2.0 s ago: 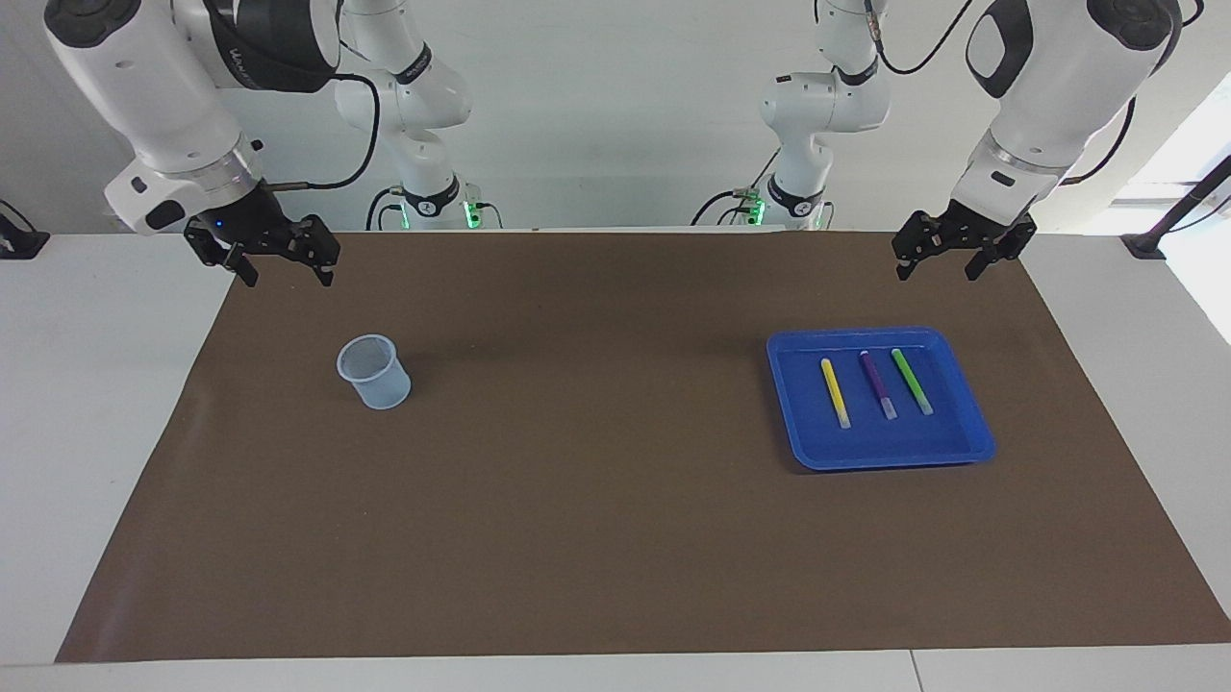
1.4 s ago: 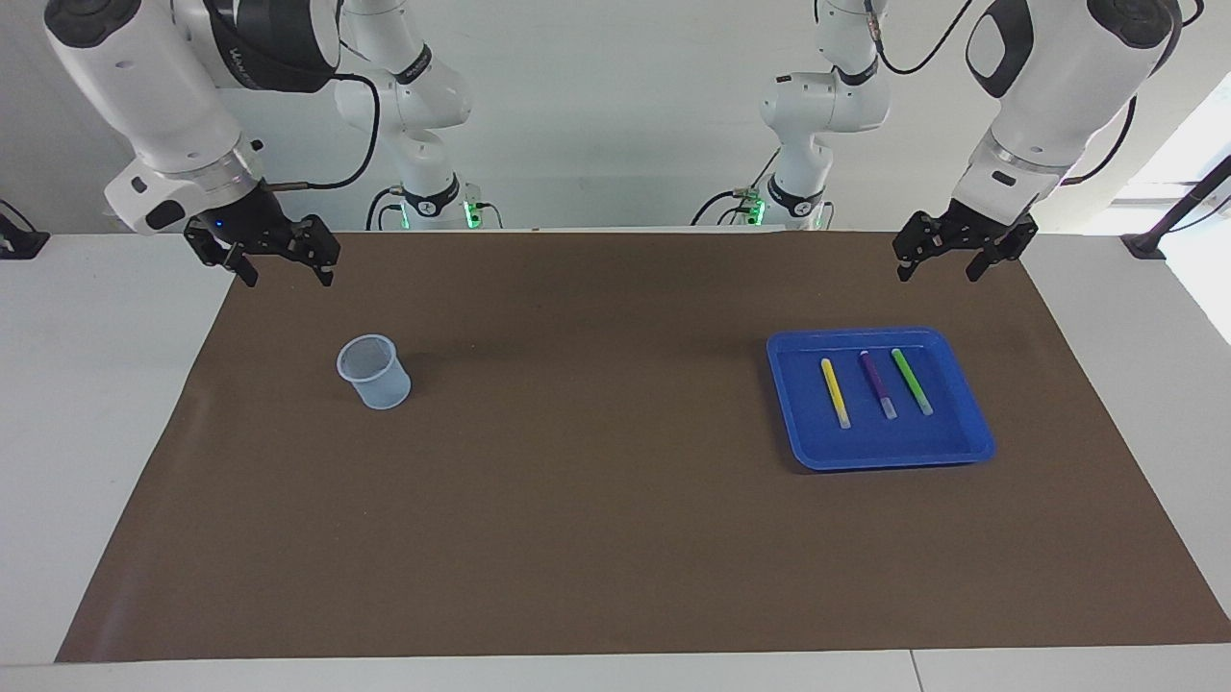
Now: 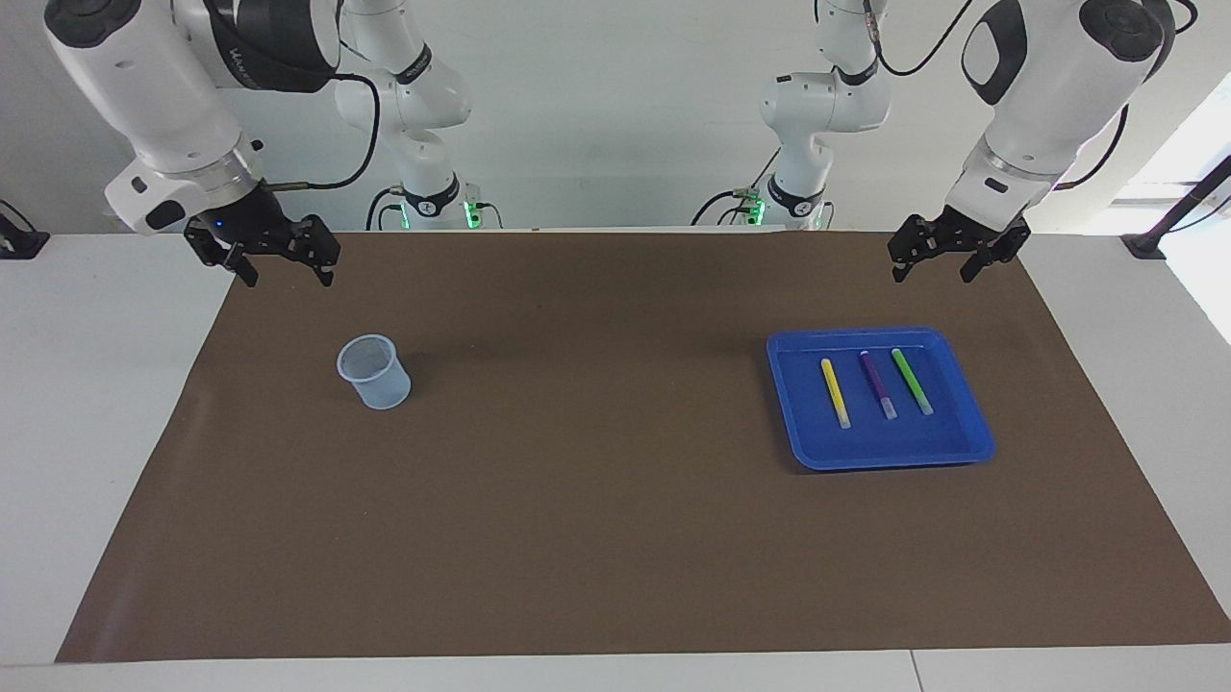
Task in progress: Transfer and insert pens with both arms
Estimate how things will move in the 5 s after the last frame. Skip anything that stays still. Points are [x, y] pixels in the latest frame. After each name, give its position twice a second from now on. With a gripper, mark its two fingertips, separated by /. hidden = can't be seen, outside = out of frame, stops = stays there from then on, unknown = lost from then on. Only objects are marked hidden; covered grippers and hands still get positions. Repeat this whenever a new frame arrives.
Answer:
robot's left gripper: [901, 276]/[964, 276] [894, 275]/[955, 274] [894, 285]/[951, 283] [911, 330]/[962, 326] [902, 384]/[947, 378] [901, 392]/[941, 387] [904, 393]/[936, 388] [907, 395]/[923, 392] [912, 395]/[920, 393] [917, 393]/[924, 392] [906, 383]/[913, 380]

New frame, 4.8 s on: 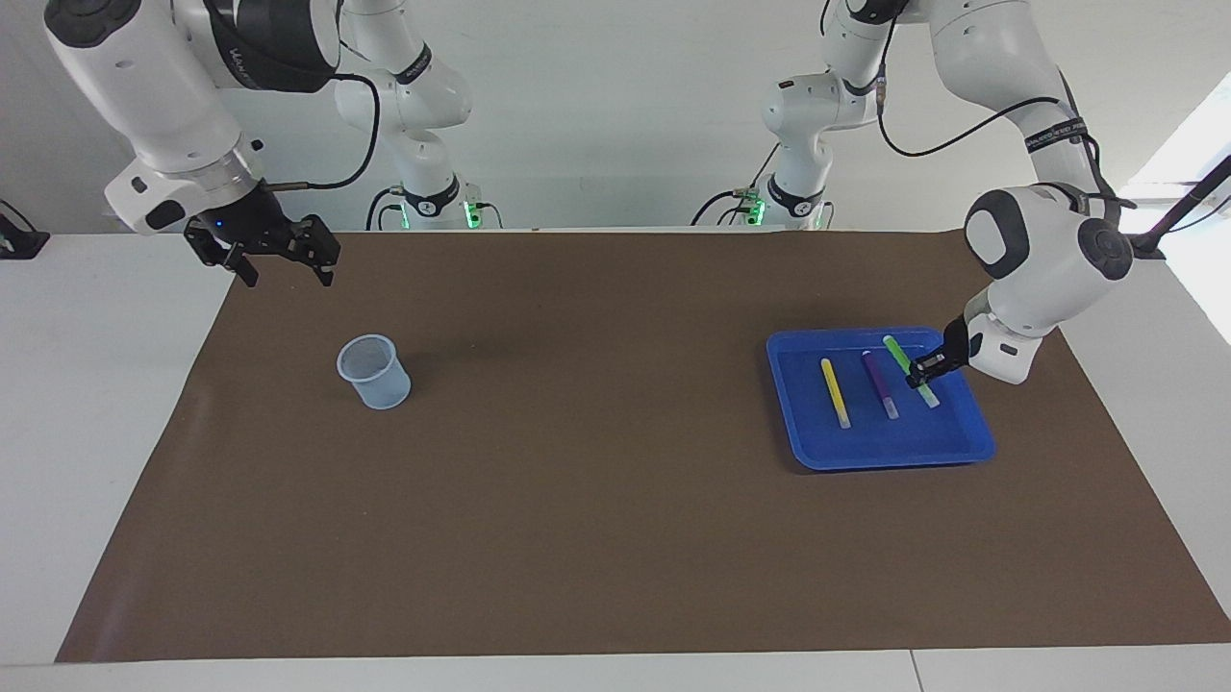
green pen: [912, 371] [871, 362] [787, 341] [737, 327] [624, 304] [579, 291] stops
robot's left gripper: [914, 387]/[921, 384] [867, 375]/[872, 370] [806, 354]/[806, 346] [726, 333]/[725, 324] [636, 317]/[634, 308] [589, 303]/[586, 294] [579, 299]/[576, 290] stops
robot's right gripper: [255, 280]/[326, 280] [255, 280]/[326, 280] [255, 280]/[326, 280] [255, 280]/[326, 280] [255, 280]/[326, 280] [271, 273]/[340, 270] [395, 272]/[448, 253] [506, 281]/[553, 266] [526, 279]/[560, 269] [536, 277]/[562, 269] [535, 281]/[561, 274]

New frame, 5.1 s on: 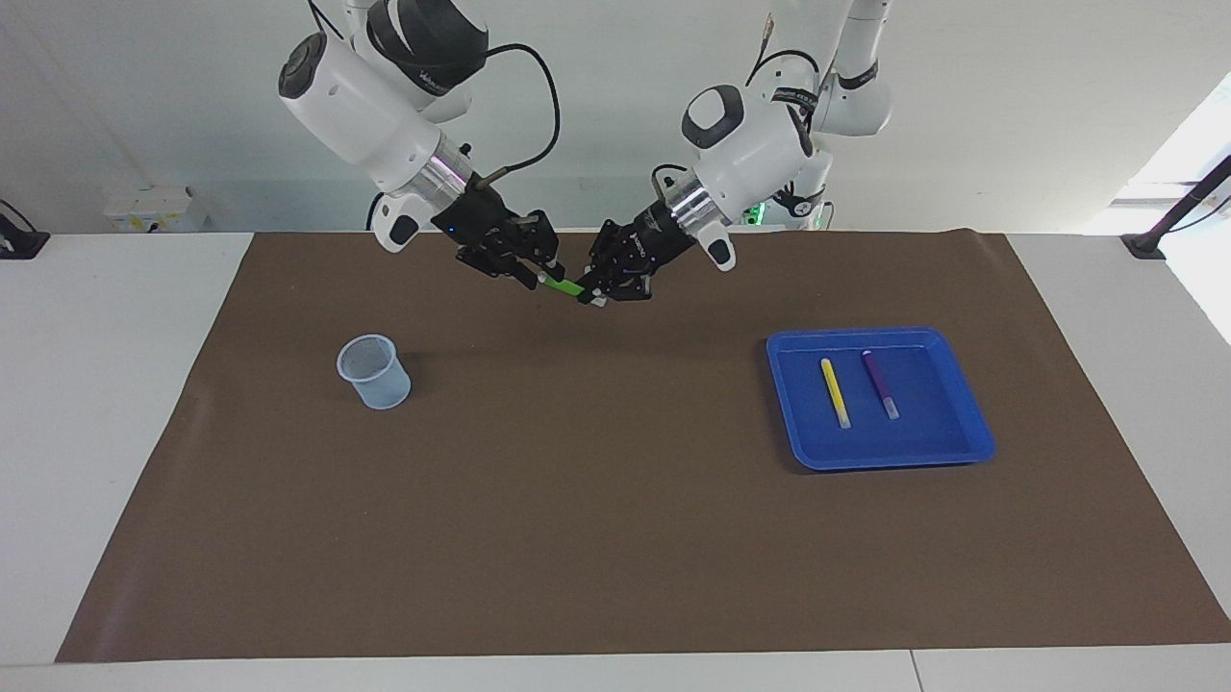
green pen: [571, 288] [571, 288] [571, 288] [571, 290] [481, 296] [389, 322] [354, 357] [370, 370] stops
robot's left gripper: [578, 301]/[574, 292] [579, 302]/[575, 293] [579, 302]/[575, 293] [582, 306]/[575, 292] [601, 318]/[574, 271] [625, 334]/[595, 287] [658, 350]/[628, 303] [681, 356]/[668, 312] [728, 353]/[733, 315] [798, 355]/[819, 324] [864, 361]/[906, 345]
robot's right gripper: [535, 283]/[561, 275] [537, 285]/[559, 278] [545, 284]/[555, 281] [544, 284]/[553, 281] [445, 292]/[456, 288] [360, 324]/[372, 319] [342, 353]/[353, 348] [348, 350]/[363, 343] [366, 336]/[417, 304] [491, 308]/[536, 291] [552, 304]/[592, 293]

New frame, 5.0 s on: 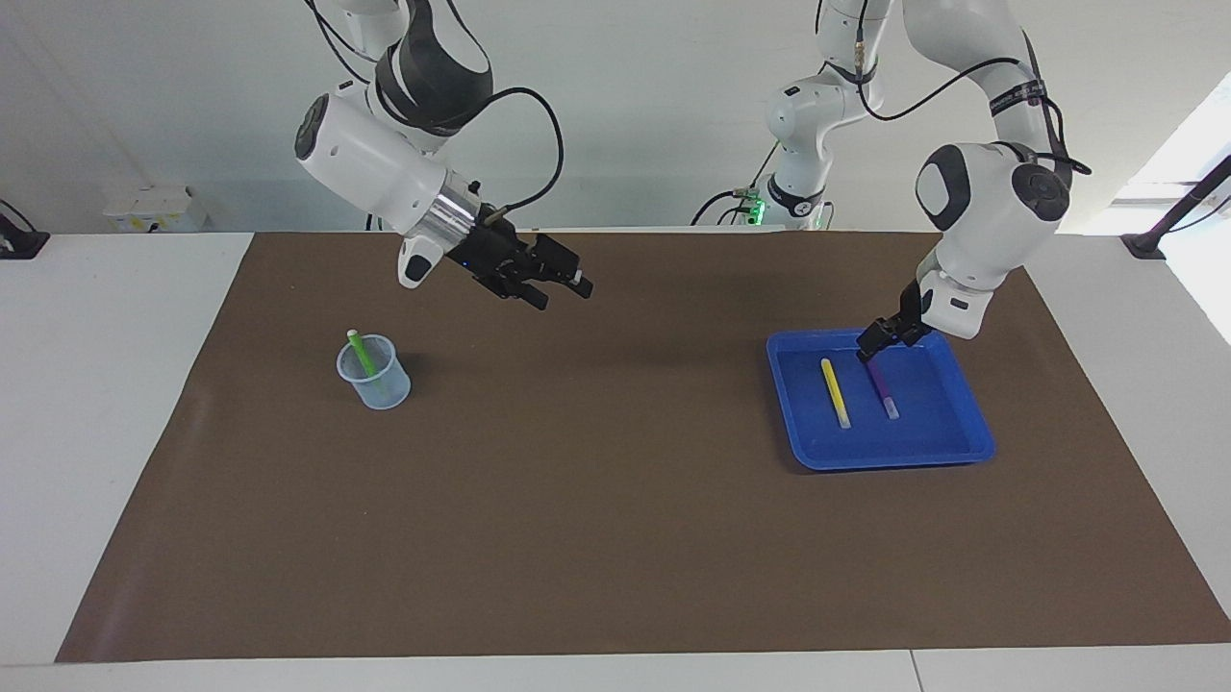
purple pen: [881, 384] [881, 384] [881, 384] [881, 384] [880, 383] [847, 368] [744, 330] [700, 319] [667, 309] stops
robot's left gripper: [867, 364]/[910, 350] [869, 398]/[919, 397] [864, 396]/[905, 397] [874, 394]/[890, 394] [877, 394]/[885, 394] [862, 380]/[869, 376] [747, 340]/[749, 333] [691, 331]/[692, 322] [673, 321]/[673, 313] stops
robot's right gripper: [555, 305]/[596, 293] [569, 301]/[609, 289] [572, 300]/[613, 288] [572, 300]/[612, 288] [579, 296]/[620, 284] [593, 293]/[636, 278] [611, 298]/[653, 285] [627, 297]/[664, 287] [630, 300]/[667, 289] [638, 298]/[666, 289] [646, 296]/[662, 291]

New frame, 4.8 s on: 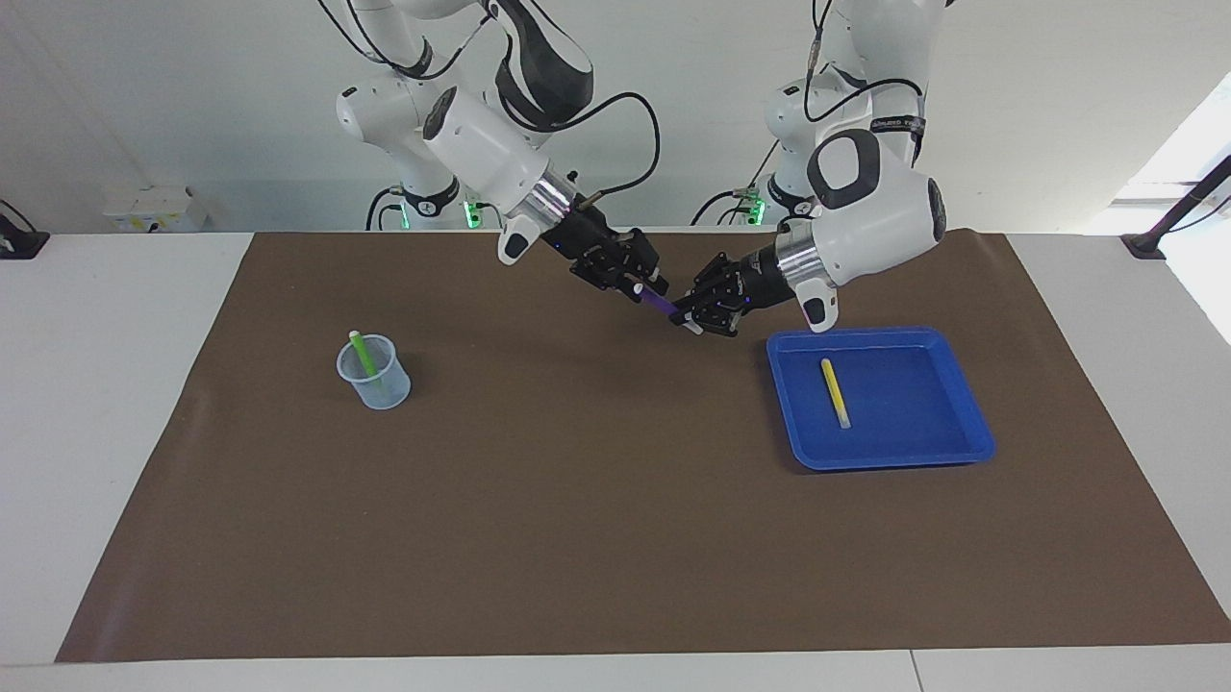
purple pen: [667, 309] [667, 309] [667, 309] [667, 309] [667, 309] [649, 310] [528, 310] [416, 322] [356, 333] [348, 335] [355, 348]
robot's left gripper: [673, 322]/[673, 313] [672, 322]/[672, 313] [672, 322]/[672, 313] [672, 322]/[672, 313] [672, 322]/[671, 313] [673, 328]/[672, 309] [685, 339]/[682, 291] [740, 356]/[738, 312] [805, 359]/[816, 322] [834, 366]/[873, 347] [830, 393]/[874, 380]
robot's right gripper: [641, 297]/[665, 289] [647, 296]/[662, 291] [638, 302]/[653, 297] [638, 301]/[653, 297] [644, 300]/[652, 297] [644, 299]/[652, 296] [504, 307]/[513, 303] [355, 335]/[366, 329] [336, 340]/[347, 335] stops

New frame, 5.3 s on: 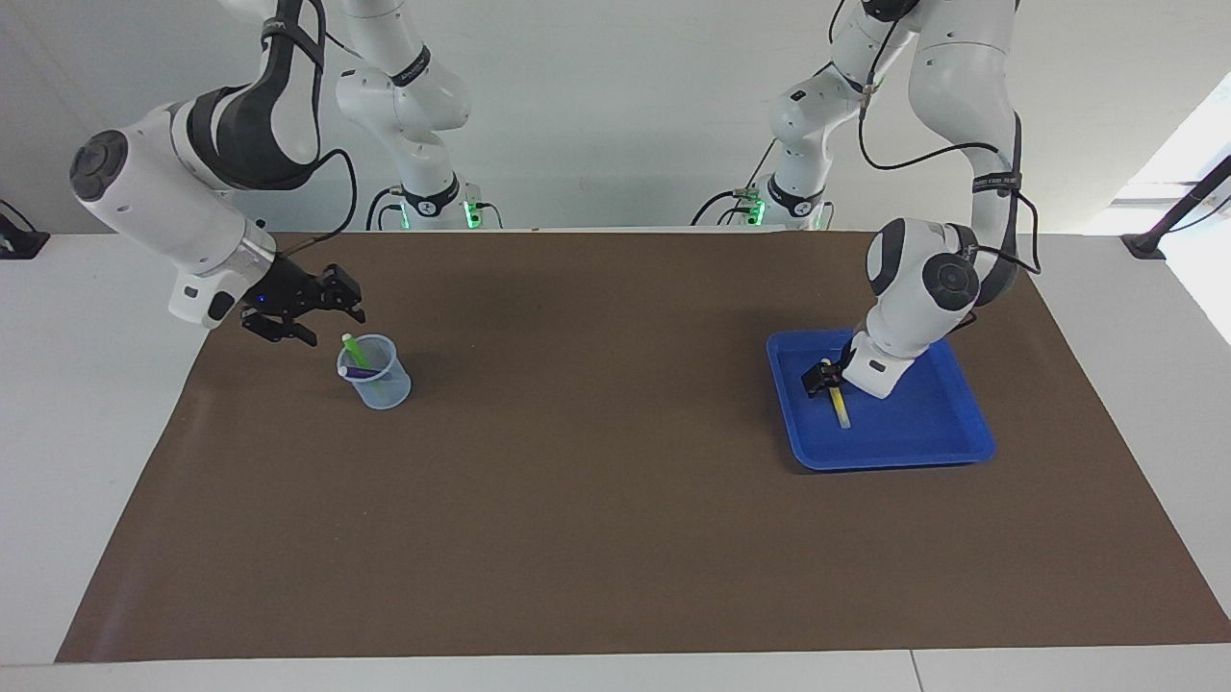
yellow pen: [835, 392] [835, 392] [835, 392] [835, 394] [838, 388] [786, 354] [736, 330] [701, 319] [677, 314] stops
robot's left gripper: [812, 397]/[858, 387] [813, 400]/[854, 395] [817, 402]/[848, 398] [831, 403]/[840, 402] [835, 394]/[842, 392] [800, 368]/[805, 362] [722, 336]/[724, 327] [686, 327]/[687, 319] stops
robot's right gripper: [317, 339]/[361, 318] [406, 334]/[454, 304] [515, 315]/[561, 294] [558, 313]/[603, 296] [587, 321]/[627, 306] [610, 324]/[645, 311] [636, 318]/[671, 307] [659, 301]/[694, 288] [655, 300]/[689, 287] [656, 301]/[678, 293] [654, 304]/[673, 297]

